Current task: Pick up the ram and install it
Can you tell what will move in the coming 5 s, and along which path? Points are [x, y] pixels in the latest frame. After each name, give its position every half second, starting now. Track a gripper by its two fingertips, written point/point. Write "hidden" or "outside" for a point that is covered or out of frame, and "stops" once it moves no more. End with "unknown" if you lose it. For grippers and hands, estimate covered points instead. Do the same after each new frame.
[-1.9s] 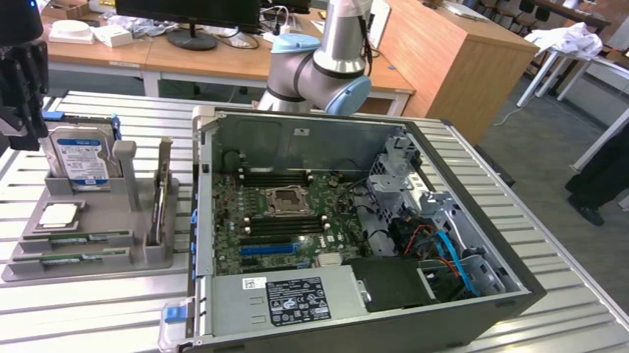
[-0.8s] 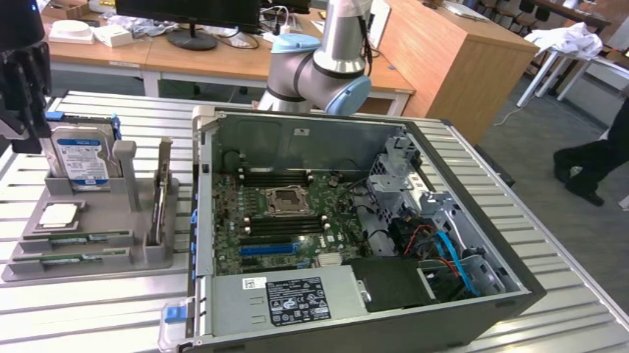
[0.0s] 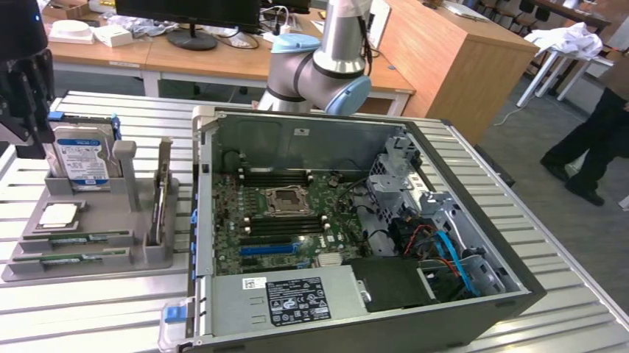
black robot gripper: [31, 158]/[37, 151] [33, 162]/[39, 155] [34, 166]/[40, 159] [36, 170]/[42, 163] [37, 174]/[43, 167] [39, 177]/[45, 171] [41, 181]/[47, 174] [43, 184]/[49, 177] [44, 186]/[50, 179] [46, 190]/[52, 183] [48, 194]/[53, 187]

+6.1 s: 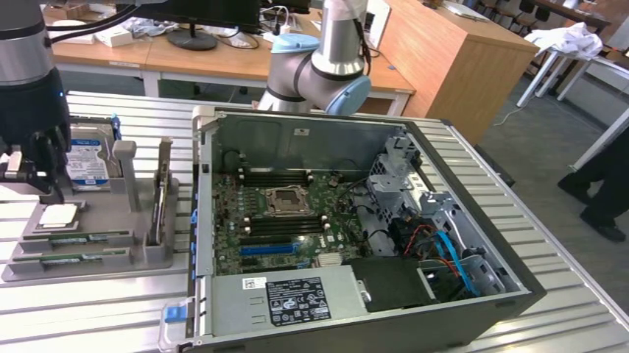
black robot gripper: [51, 203]/[57, 195] [52, 205]/[58, 197] [53, 207]/[59, 199] [54, 209]/[59, 201] [54, 210]/[60, 202] [55, 212]/[61, 204] [55, 213]/[61, 205] [56, 214]/[62, 206] [56, 215]/[62, 207] stops

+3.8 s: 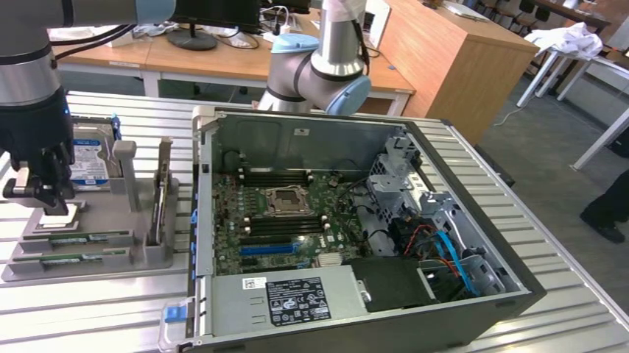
black robot gripper: [56, 215]/[62, 207] [57, 216]/[63, 208] [58, 218]/[64, 210] [59, 221]/[65, 213] [60, 223]/[66, 215] [61, 225]/[67, 217] [60, 227]/[66, 219] [60, 228]/[66, 220] [58, 231]/[64, 223] stops

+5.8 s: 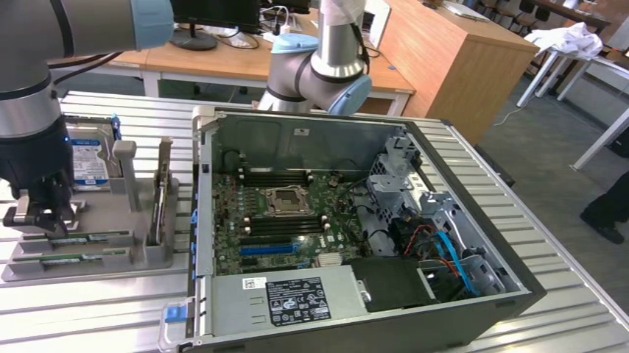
black robot gripper: [56, 237]/[62, 229] [57, 239]/[63, 232] [58, 242]/[64, 234] [60, 244]/[65, 236] [60, 245]/[66, 237] [59, 246]/[65, 239] [57, 248]/[63, 240] [58, 249]/[64, 241] [59, 251]/[65, 243] stops

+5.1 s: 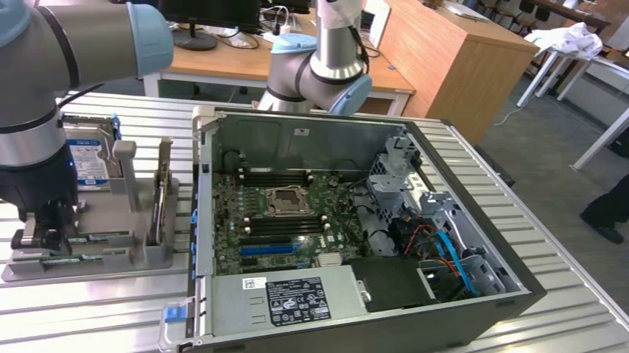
black robot gripper: [61, 255]/[67, 247] [62, 257]/[68, 249] [62, 258]/[68, 250] [61, 258]/[67, 251] [61, 259]/[67, 251] [62, 261]/[68, 253] [63, 262]/[68, 254] [64, 264]/[69, 256] [66, 264]/[71, 256] [70, 264]/[75, 256] [76, 263]/[81, 255]

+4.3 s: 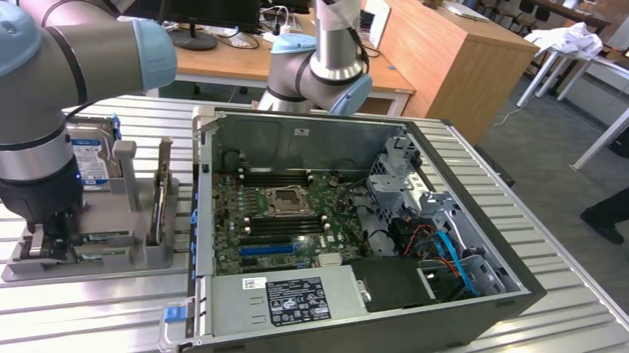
black robot gripper: [68, 264]/[73, 256] [74, 263]/[79, 255] [79, 263]/[84, 255] [84, 262]/[87, 254] stops

